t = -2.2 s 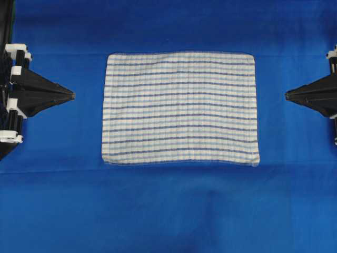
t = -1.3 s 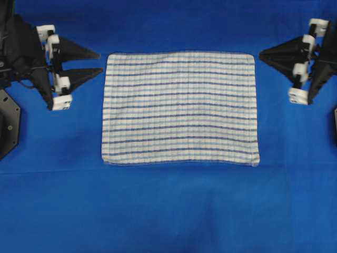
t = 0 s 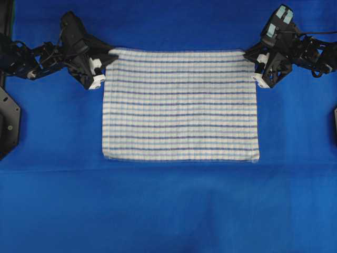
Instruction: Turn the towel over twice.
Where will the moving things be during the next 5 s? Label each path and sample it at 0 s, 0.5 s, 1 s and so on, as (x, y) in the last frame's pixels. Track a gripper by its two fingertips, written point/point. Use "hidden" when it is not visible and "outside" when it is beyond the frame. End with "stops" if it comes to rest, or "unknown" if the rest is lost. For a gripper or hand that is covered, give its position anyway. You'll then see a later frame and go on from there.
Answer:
white towel with blue stripes: (180, 106) (179, 97) (180, 65) (182, 39) (184, 23) (184, 56) (182, 92) (182, 103) (182, 109) (181, 111) (181, 111)
robot's left gripper: (107, 49)/(112, 58) (109, 47)/(111, 50) (113, 7)/(114, 9) outside outside (113, 52)/(113, 56) (113, 122)/(112, 126) (117, 151)/(116, 154) (119, 145)/(116, 161) (118, 135)/(112, 166) (109, 103)/(106, 137)
robot's right gripper: (245, 60)/(251, 50) (245, 57)/(250, 48) (251, 15)/(258, 5) outside outside (261, 67)/(264, 54) (254, 133)/(254, 121) (252, 162)/(251, 151) (252, 168)/(251, 146) (250, 162)/(249, 130) (260, 115)/(262, 80)

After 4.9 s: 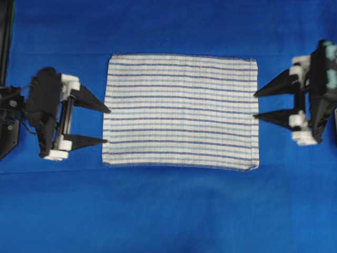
white towel with blue stripes: (181, 111) (181, 111) (181, 111) (181, 111) (181, 111) (181, 110) (184, 80) (184, 49) (183, 18) (182, 36) (182, 75)
robot's left gripper: (112, 110)/(108, 143) (102, 92)/(100, 127) (110, 63)/(114, 95) (114, 46)/(124, 74) (115, 50)/(122, 67) (118, 59)/(119, 62) (122, 37)/(123, 40) outside outside outside/(111, 4) (115, 92)/(115, 95)
robot's right gripper: (256, 122)/(258, 88) (262, 107)/(265, 72) (249, 79)/(260, 50) (243, 69)/(255, 45) (239, 72)/(251, 49) (243, 64)/(247, 57) (246, 33)/(251, 24) outside outside (265, 17)/(271, 5) (256, 102)/(258, 90)

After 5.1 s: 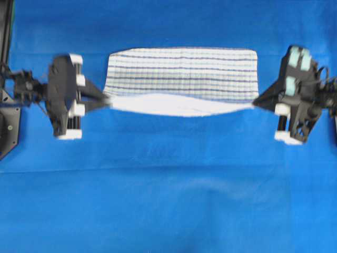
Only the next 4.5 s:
white towel with blue stripes: (182, 81) (180, 96) (179, 107) (179, 109) stops
robot's left gripper: (114, 103)/(114, 106) (115, 146)/(115, 149) (115, 151)/(115, 155) (117, 148)/(114, 158) (123, 137)/(114, 169) (110, 111)/(104, 147) (70, 80)/(68, 118) (60, 85)/(60, 119) stops
robot's right gripper: (255, 110)/(257, 99) (250, 149)/(251, 138) (250, 159)/(251, 149) (248, 164)/(249, 145) (247, 164)/(249, 131) (268, 127)/(271, 87) (305, 100)/(312, 60) (307, 103)/(314, 69) stops

